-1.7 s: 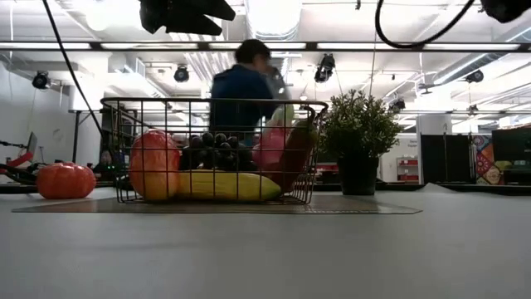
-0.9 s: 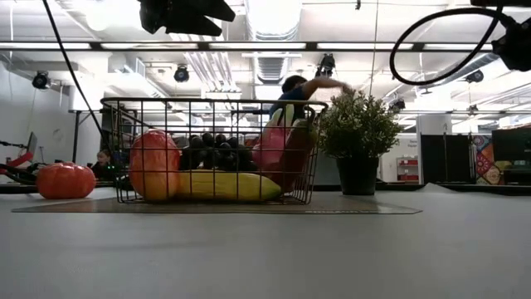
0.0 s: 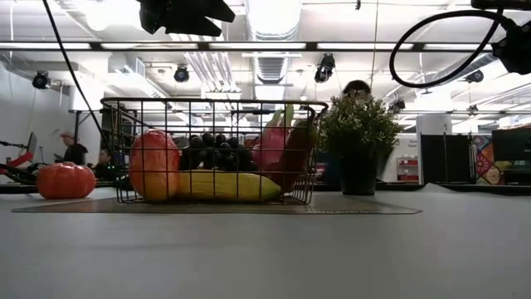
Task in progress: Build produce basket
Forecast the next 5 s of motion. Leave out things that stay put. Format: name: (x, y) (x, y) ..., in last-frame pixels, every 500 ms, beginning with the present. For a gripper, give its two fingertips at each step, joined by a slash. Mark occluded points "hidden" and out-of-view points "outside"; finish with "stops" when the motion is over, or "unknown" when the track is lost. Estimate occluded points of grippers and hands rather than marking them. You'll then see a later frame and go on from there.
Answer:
red pomegranate: hidden (526, 66) (451, 26) (337, 5) (283, 23) (259, 86) (259, 122) (258, 134) (259, 137) (257, 139) (256, 141)
robot's left gripper: (217, 30)/(229, 18) (216, 25)/(227, 12) (210, 12)/outside outside outside (187, 4)/outside (185, 6)/outside stops
robot's right gripper: outside outside outside/(449, 15) outside/(345, 0) outside/(294, 27) (262, 69)/(267, 77) (267, 104)/(262, 108) (269, 122)/(263, 123) (266, 114)/(261, 116) (260, 84)/(258, 91) (254, 111)/(254, 111)

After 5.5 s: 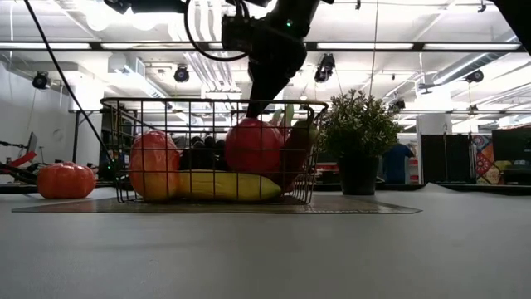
small red-orange pumpkin: (66, 180) (66, 180) (66, 180) (66, 180) (66, 180) (66, 180) (64, 179) (64, 179) (106, 135) (154, 81) (184, 92)
robot's left gripper: (185, 7)/outside (185, 8)/outside (172, 27)/(182, 9) (115, 96)/(135, 96) (75, 134)/(98, 143) (61, 145)/(89, 155) (56, 161)/(84, 170) (58, 164)/(82, 172) (100, 124)/(119, 127) (149, 73)/(162, 68) (195, 69)/(204, 63)
robot's right gripper: (251, 119)/(251, 119) (254, 85)/(254, 85) (300, 14)/(300, 14) outside outside (344, 6)/(344, 6) stops

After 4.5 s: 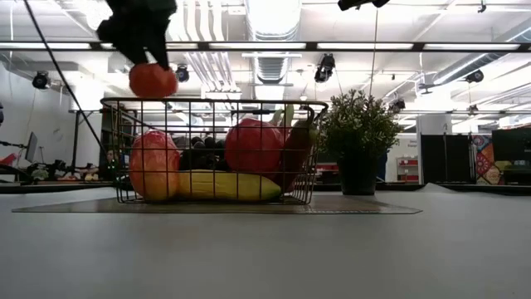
small red-orange pumpkin: (154, 81) (184, 92) (201, 105) (199, 120) (196, 134) (194, 136) stops
robot's left gripper: (149, 73)/(162, 68) (195, 69)/(204, 63) (202, 101)/(212, 102) (194, 117)/(206, 120) (192, 123)/(204, 127) (191, 122)/(206, 126) (187, 113)/(200, 116) (196, 73)/(207, 67) (213, 31)/(221, 15) stops
robot's right gripper: (342, 4)/(342, 4) (342, 4)/(342, 4) (343, 5)/(343, 5) (343, 6)/(343, 7) (343, 6)/(343, 7) (344, 7)/(344, 7) (384, 42)/(384, 43) (457, 83)/(457, 83) outside outside outside

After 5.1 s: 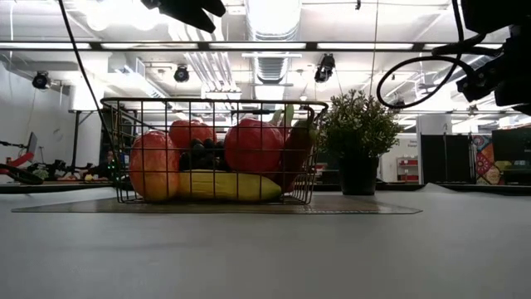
robot's left gripper: (211, 29)/(220, 15) (211, 29)/(220, 15) (211, 29)/(220, 15) (211, 29)/(220, 15) (211, 29)/(220, 15) (211, 29)/(220, 15) (211, 29)/(220, 15) (211, 31)/(219, 19) (206, 44)/(213, 35) (206, 43)/(214, 35) (209, 35)/(221, 28)
robot's right gripper: outside outside outside outside outside outside outside outside outside outside (462, 117)/(463, 122)

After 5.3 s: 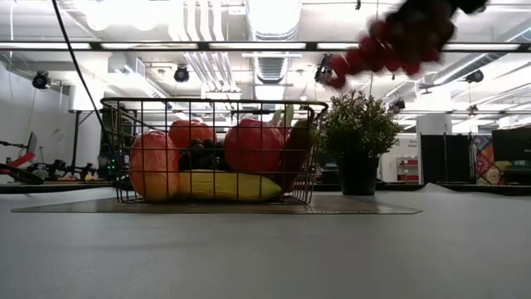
bunch of red grapes: (392, 47) (290, 24) (245, 76) (237, 119) (236, 129) stops
robot's left gripper: outside outside outside outside outside (198, 15)/outside (195, 45)/outside outside outside outside outside
robot's right gripper: (388, 27)/(384, 37) (288, 1)/(290, 9) (238, 56)/(243, 60) (226, 103)/(232, 102) (226, 96)/(243, 95) (277, 53)/(286, 57) (340, 17)/(333, 27) (355, 32)/(344, 40) (360, 35)/(348, 42) (361, 39)/(350, 46) (361, 39)/(350, 46)

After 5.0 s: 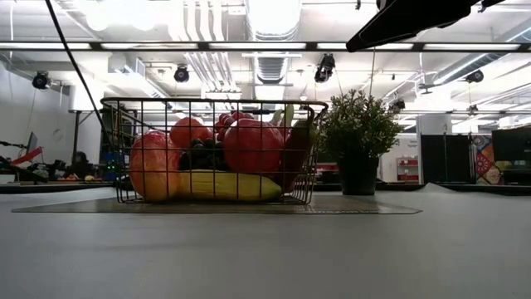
green avocado: hidden hidden hidden (58, 43) (131, 34) (202, 43) (197, 87) (193, 118) (189, 127) (187, 135) (187, 135)
robot's left gripper: outside outside outside outside outside (217, 37)/(207, 26) (207, 89)/(194, 86) (205, 101)/(192, 99) (207, 101)/(193, 99) (208, 101)/(190, 99) (216, 66)/(194, 61)
robot's right gripper: (361, 39)/(350, 46) (361, 39)/(350, 47) (362, 41)/(351, 48) (368, 50)/(356, 56) (410, 27)/(385, 37) (429, 14)/(398, 29) (429, 13)/(398, 29) (428, 13)/(398, 30) (428, 10)/(398, 29) (427, 8)/(398, 28) outside

